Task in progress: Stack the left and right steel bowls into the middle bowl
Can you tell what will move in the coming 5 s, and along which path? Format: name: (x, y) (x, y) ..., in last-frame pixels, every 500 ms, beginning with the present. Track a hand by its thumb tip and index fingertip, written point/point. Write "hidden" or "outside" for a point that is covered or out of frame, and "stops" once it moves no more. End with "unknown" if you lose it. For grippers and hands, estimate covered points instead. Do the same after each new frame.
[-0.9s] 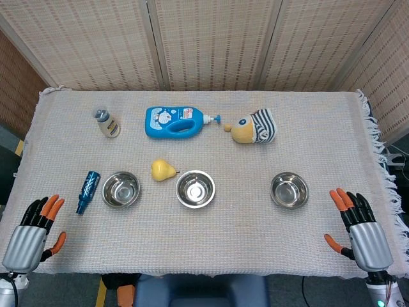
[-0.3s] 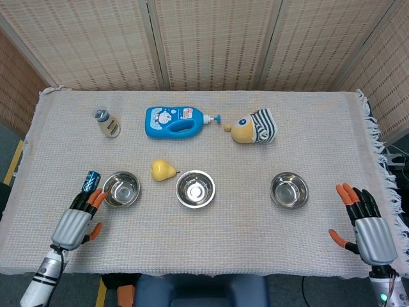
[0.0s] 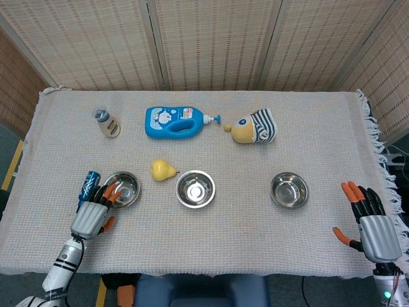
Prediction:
steel bowl: (121, 189) (132, 190) (162, 186) (187, 189) (194, 189) stops
steel bowl: (289, 190) (289, 190) (289, 190) (289, 190) (289, 190) (289, 190) (288, 190) (267, 190) (212, 189) (195, 188) (194, 188)
left robot hand: (113, 217)/(120, 193) (123, 206)/(128, 194) (153, 206)/(157, 194) (177, 206)/(184, 192) (178, 213)/(189, 191) (132, 218)/(140, 191) (103, 219)/(107, 190) (92, 220)/(94, 191) (71, 223)/(69, 193) (62, 224)/(58, 193) (60, 229)/(58, 196)
right robot hand: (334, 228)/(343, 183) (336, 228)/(345, 183) (334, 231)/(343, 185) (336, 229)/(346, 184) (324, 229)/(328, 183) (301, 221)/(296, 182) (288, 215)/(283, 188) (268, 212)/(265, 195) (218, 211)/(211, 195) (203, 211)/(186, 182) (279, 216)/(273, 177)

